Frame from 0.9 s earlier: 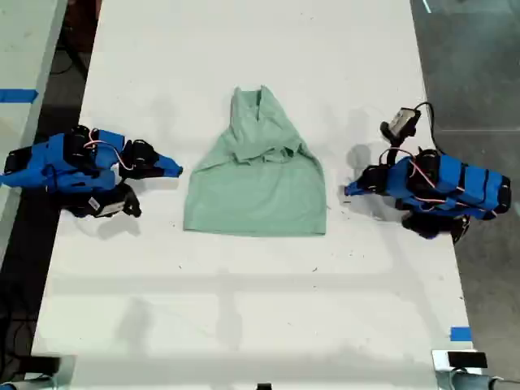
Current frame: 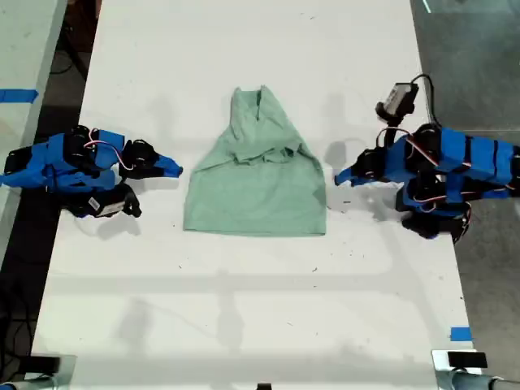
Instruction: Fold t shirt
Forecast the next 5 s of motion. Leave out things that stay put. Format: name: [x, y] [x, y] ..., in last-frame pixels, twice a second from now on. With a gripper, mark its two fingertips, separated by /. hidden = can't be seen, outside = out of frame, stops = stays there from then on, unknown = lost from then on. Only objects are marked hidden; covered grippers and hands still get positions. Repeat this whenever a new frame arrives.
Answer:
robot's right gripper: [349, 185]/[339, 182] [331, 194]/[319, 193] [333, 199]/[328, 198] [331, 190]/[329, 190] [290, 192]/[288, 192] [270, 202]/[262, 204] [289, 189]/[281, 189] [340, 189]/[338, 188] [345, 194]/[343, 194] stops

